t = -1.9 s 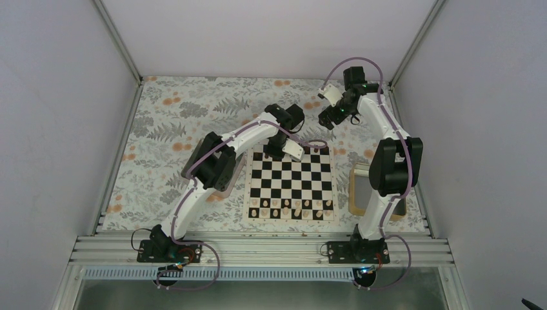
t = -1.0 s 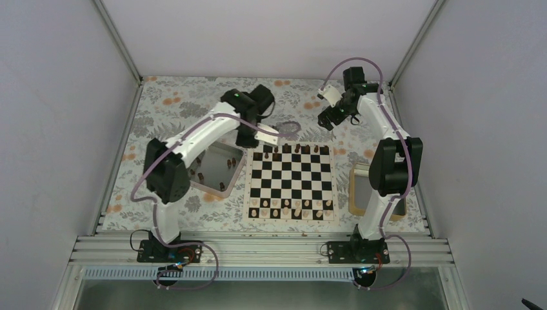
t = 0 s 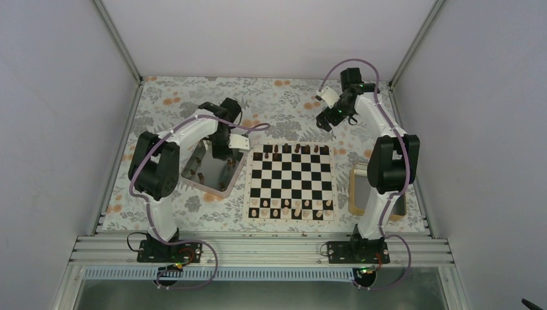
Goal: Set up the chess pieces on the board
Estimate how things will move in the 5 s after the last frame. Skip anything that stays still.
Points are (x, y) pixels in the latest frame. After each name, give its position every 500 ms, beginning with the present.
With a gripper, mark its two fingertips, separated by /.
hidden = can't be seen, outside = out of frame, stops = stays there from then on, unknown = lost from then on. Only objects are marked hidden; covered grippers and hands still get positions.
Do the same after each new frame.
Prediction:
robot's left gripper: (225, 152)/(226, 160) (230, 159)/(231, 167) (230, 160)/(230, 167) (228, 161)/(229, 164) (228, 156)/(229, 158) (255, 127)/(255, 129) (284, 147)/(283, 148) (285, 150)/(284, 152) (286, 156)/(285, 158) stops

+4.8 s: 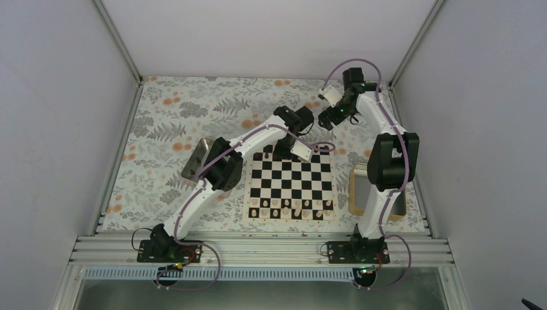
robot's left gripper: (286, 156)/(285, 159) (286, 155)/(284, 160) (286, 150)/(284, 156) (266, 151)/(264, 157) (226, 151)/(226, 158) (230, 151)/(230, 157) (233, 155)/(233, 161) (235, 157)/(235, 163) (234, 159)/(234, 161) (256, 133)/(256, 135) (294, 155)/(293, 156)

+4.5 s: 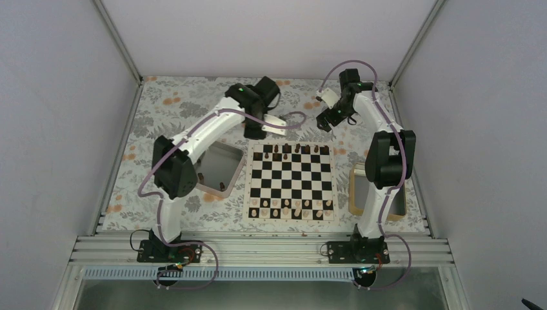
robot's left gripper: (261, 133)/(261, 135) (294, 155)/(293, 157) (297, 155)/(296, 156) (296, 157)/(296, 159) (297, 157)/(297, 158) (298, 156)/(296, 159) (298, 156)/(296, 160) (291, 139)/(288, 146) (214, 142)/(214, 151) (201, 166)/(201, 174) (201, 168)/(202, 176)

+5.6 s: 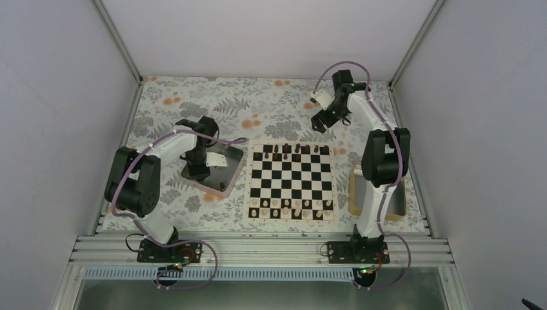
robot's left gripper: (199, 172)/(200, 180) (198, 171)/(200, 178) (200, 173)/(201, 177) (201, 169)/(202, 171) (225, 134)/(225, 136) (260, 130)/(260, 132) (266, 137)/(265, 139) (270, 145)/(269, 147) stops

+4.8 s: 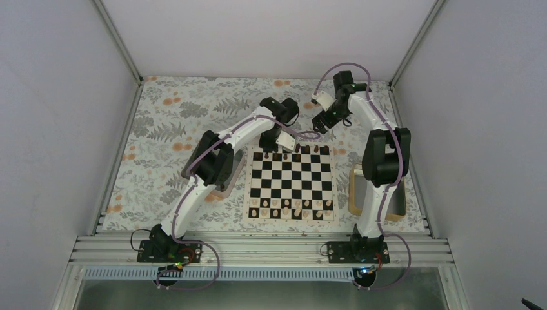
robot's left gripper: (268, 146)/(267, 148) (268, 144)/(267, 149) (256, 140)/(254, 146) (206, 145)/(207, 153) (218, 174)/(219, 180) (221, 178)/(222, 185) (223, 180)/(223, 187) (222, 184)/(222, 187) (223, 167)/(223, 169) (229, 140)/(229, 142) (252, 125)/(252, 128)

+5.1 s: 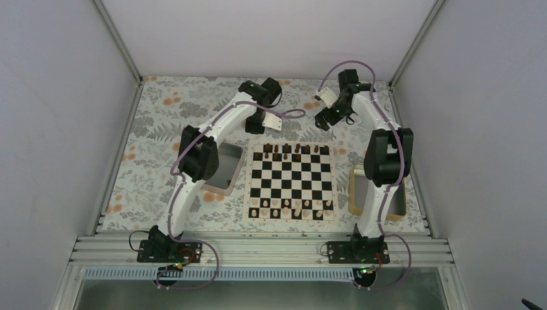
robot's left gripper: (255, 128)/(255, 131) (256, 139)/(256, 142) (259, 143)/(258, 146) (259, 145)/(258, 148) (258, 146)/(258, 150) (251, 134)/(251, 140) (212, 133)/(213, 141) (193, 152)/(194, 160) (198, 149)/(198, 156) (198, 155)/(197, 162) (197, 158)/(196, 163)

